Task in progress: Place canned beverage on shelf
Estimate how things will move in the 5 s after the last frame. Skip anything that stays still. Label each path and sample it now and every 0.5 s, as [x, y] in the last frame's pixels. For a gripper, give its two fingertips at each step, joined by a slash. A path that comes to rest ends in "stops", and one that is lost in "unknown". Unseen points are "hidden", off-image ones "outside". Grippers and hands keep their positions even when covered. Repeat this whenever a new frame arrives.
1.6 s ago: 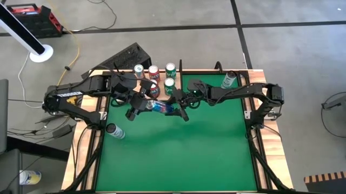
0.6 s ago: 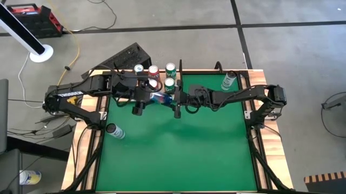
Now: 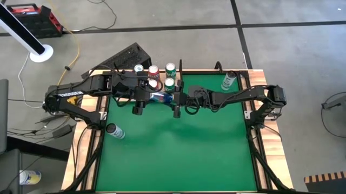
slim blue and teal can: [161, 97] [152, 96] [144, 94] [140, 92] [139, 90] stops
robot's left gripper: [156, 91]/[155, 100] [155, 90]/[154, 99] [142, 84]/[142, 93] [134, 82]/[135, 90] [137, 82]/[136, 89] [141, 83]/[138, 91] [140, 83]/[136, 90] [141, 83]/[137, 90] [142, 85]/[138, 91] stops
robot's right gripper: [162, 101]/[163, 92] [162, 102]/[164, 88] [176, 92]/[180, 77] [187, 83]/[191, 69] [189, 79]/[194, 66] stops

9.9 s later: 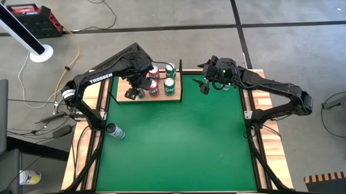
robot's left gripper: [143, 85]/[139, 92] [142, 83]/[138, 92] [143, 83]/[138, 92] [142, 81]/[137, 90] [142, 82]/[138, 91] [140, 79]/[136, 89] [143, 84]/[140, 95] [145, 93]/[142, 101] [142, 91]/[140, 100] [143, 87]/[141, 96] [145, 87]/[144, 96]
robot's right gripper: [192, 79]/[197, 66] [192, 79]/[197, 66] [192, 79]/[197, 66] [192, 79]/[197, 66] [192, 79]/[197, 66] [192, 79]/[197, 66] [194, 77]/[200, 64] [213, 68]/[224, 62] [226, 69]/[239, 67] [226, 72]/[239, 71] [230, 70]/[243, 70]

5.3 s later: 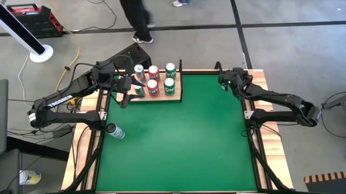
tall white can with black top: [229, 80] [229, 80] [229, 80] [228, 80] [225, 79] [217, 76] [209, 73] [193, 84] [175, 99] [169, 96] [168, 91]
robot's left gripper: [145, 86]/[144, 95] [145, 86]/[144, 95] [145, 86]/[144, 95] [145, 87]/[144, 96] [145, 87]/[144, 96] [144, 89]/[143, 98] [144, 90]/[143, 99] [153, 87]/[152, 95] [162, 91]/[160, 101] [169, 88]/[167, 101] [170, 84]/[170, 97]
robot's right gripper: [227, 72]/[240, 72] [227, 68]/[240, 69] [225, 72]/[237, 72] [225, 73]/[238, 72] [224, 76]/[236, 76] [225, 75]/[233, 75] [208, 71]/[216, 67] [191, 82]/[195, 74] [175, 99]/[177, 89] [164, 98]/[166, 88] [165, 92]/[167, 82]

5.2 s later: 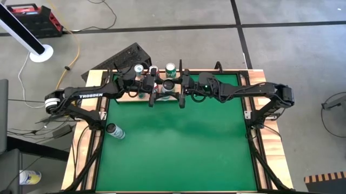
tall white can with black top: [168, 91] [168, 90] [166, 87] [156, 78] [147, 77] [153, 78] stops
robot's left gripper: [170, 84]/[170, 93] [168, 82]/[168, 91] [168, 80]/[168, 89] [162, 75]/[163, 84] [148, 69]/[148, 79] [154, 71]/[153, 81] [154, 72]/[153, 82] [154, 71]/[153, 81] [156, 66]/[155, 81] [152, 66]/[152, 81] [149, 68]/[150, 78]
robot's right gripper: [165, 92]/[167, 82] [167, 90]/[169, 80] [166, 89]/[168, 77] [167, 89]/[170, 73] [168, 90]/[168, 76] [159, 91]/[158, 78] [152, 92]/[151, 79] [153, 90]/[152, 80] stops

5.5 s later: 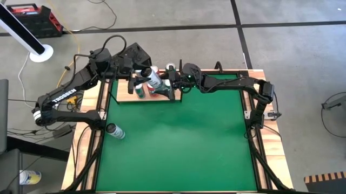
tall white can with black top: [152, 79] [134, 64] [127, 62] [126, 64] [126, 68] [125, 72] [123, 75] stops
robot's left gripper: [149, 67]/[150, 76] [132, 53]/[136, 62] [124, 48]/[128, 55] [123, 54]/[128, 59] [126, 58]/[131, 63] [125, 62]/[130, 67] [122, 62]/[130, 68] [118, 59]/[127, 65] [117, 63]/[126, 69] stops
robot's right gripper: [154, 92]/[155, 79] [167, 80]/[168, 68] [170, 81]/[172, 69] stops

